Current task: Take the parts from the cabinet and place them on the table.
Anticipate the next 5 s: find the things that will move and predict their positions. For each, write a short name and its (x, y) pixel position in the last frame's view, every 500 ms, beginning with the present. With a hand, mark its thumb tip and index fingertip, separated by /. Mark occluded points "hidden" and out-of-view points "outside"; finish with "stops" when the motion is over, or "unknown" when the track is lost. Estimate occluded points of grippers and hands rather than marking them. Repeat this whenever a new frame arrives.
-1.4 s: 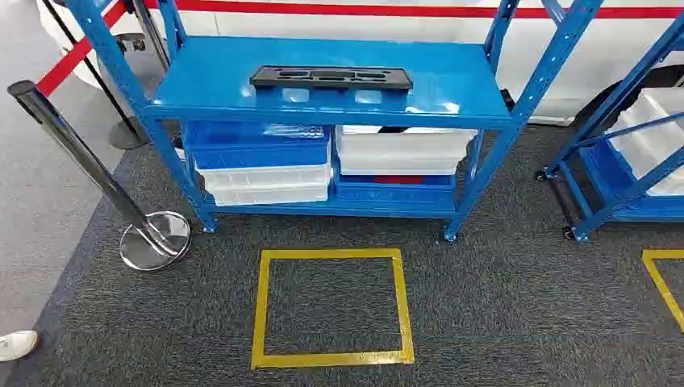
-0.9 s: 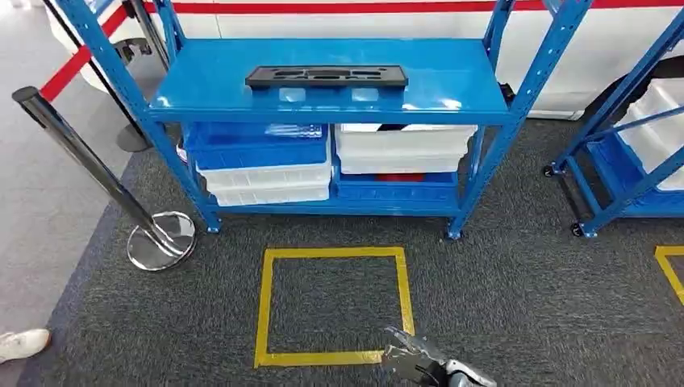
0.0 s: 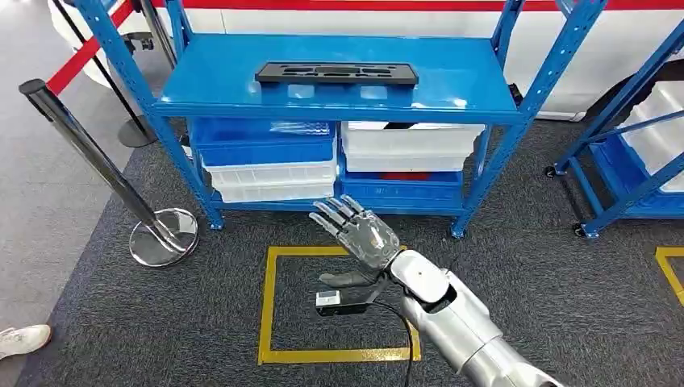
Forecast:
black plastic license plate bracket: (337, 74) (340, 75) (344, 77) (348, 78) (352, 80) (356, 82) (358, 89) (359, 95) (355, 102) (355, 112) (356, 141)
right five-fingered robot hand: (320, 278)/(310, 215) (329, 283)/(318, 221) (339, 288)/(325, 226) (347, 292)/(331, 231) (348, 290)/(331, 229) (348, 289)/(331, 227) (346, 290)/(329, 229) stops

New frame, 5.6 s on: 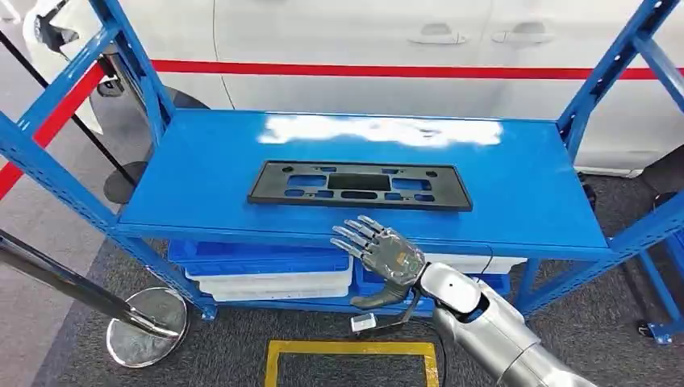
black plastic license plate bracket: (360, 185) (354, 191) (352, 186) (360, 189) (364, 188) (391, 189) (410, 181) (424, 175) (410, 174) (371, 137) (344, 27)
right five-fingered robot hand: (352, 301)/(331, 239) (345, 299)/(326, 237) (346, 282)/(324, 219) (339, 274)/(312, 214) (355, 248)/(325, 195) (379, 217)/(362, 171) (400, 204)/(393, 171) (416, 194)/(417, 172) (406, 191)/(408, 171) (379, 161)/(380, 140) (348, 78)/(374, 56)

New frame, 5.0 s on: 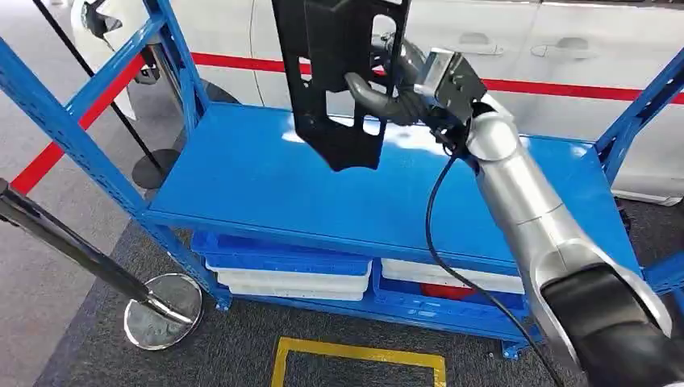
black plastic license plate bracket: (344, 27) (332, 62) (352, 96) (361, 138) (372, 175) (389, 197) (406, 218) (417, 227) (426, 233) (431, 238) (422, 239)
right five-fingered robot hand: (348, 78)/(374, 56) (338, 133)/(364, 105) (356, 171)/(384, 139) (362, 210)/(390, 178) (369, 245)/(397, 215) (383, 270)/(412, 241) (396, 294)/(427, 267) (403, 305)/(436, 278) (408, 312)/(443, 284) (411, 317)/(447, 288) (406, 316)/(440, 286)

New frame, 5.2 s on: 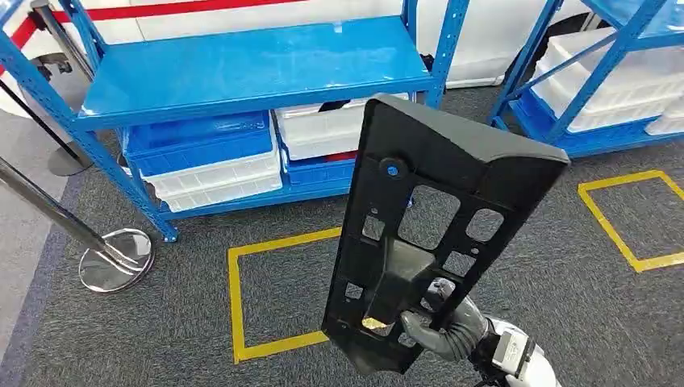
black plastic license plate bracket: (418, 239) (419, 235) (427, 231) (424, 226) (433, 231) (445, 240) (448, 256) (439, 253) (433, 241) stops
right five-fingered robot hand: (404, 315)/(437, 285) (400, 316)/(435, 285) (407, 318)/(444, 286) (407, 310)/(442, 279) (410, 316)/(449, 287) (416, 329)/(457, 298) (420, 346)/(461, 313) (418, 338)/(456, 305) (415, 324)/(452, 289) stops

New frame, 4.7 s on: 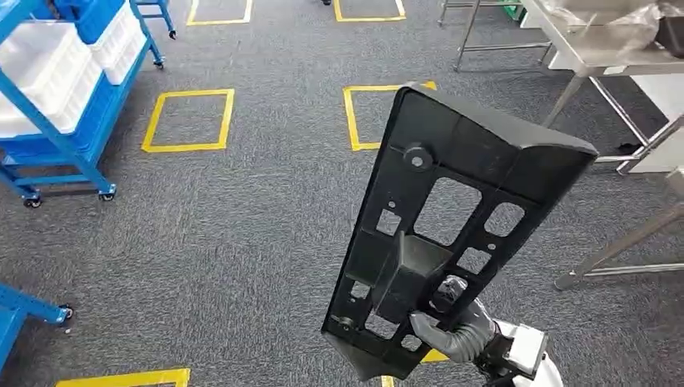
black plastic license plate bracket: (434, 233) (436, 239) (433, 234) (436, 242) (440, 249) (432, 252) (431, 247) (444, 228) (440, 240) (437, 253) (430, 256)
right five-fingered robot hand: (414, 316)/(452, 282) (416, 320)/(455, 286) (415, 311)/(451, 278) (417, 317)/(452, 289) (418, 329)/(455, 296) (431, 318)/(459, 293) (442, 307)/(465, 286) (450, 296)/(474, 273) (438, 307)/(466, 286) (427, 318)/(458, 299) (416, 322)/(447, 304)

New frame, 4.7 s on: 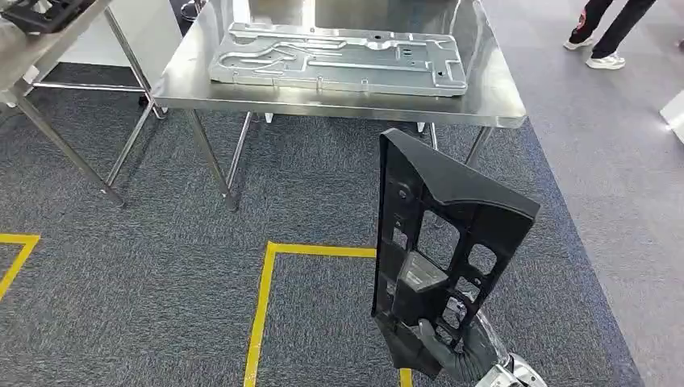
black plastic license plate bracket: (436, 258) (425, 256) (416, 252) (410, 247) (400, 244) (407, 165) (419, 37) (353, 82) (408, 152) (381, 168) (390, 168)
right five-fingered robot hand: (422, 323)/(454, 305) (411, 322)/(443, 304) (403, 321)/(434, 302) (398, 318)/(429, 298) (392, 316)/(423, 296) (401, 220)/(431, 201) (415, 61)/(445, 43) (383, 103)/(379, 79) (411, 166)/(410, 145) (390, 182)/(376, 150) (394, 193)/(393, 144)

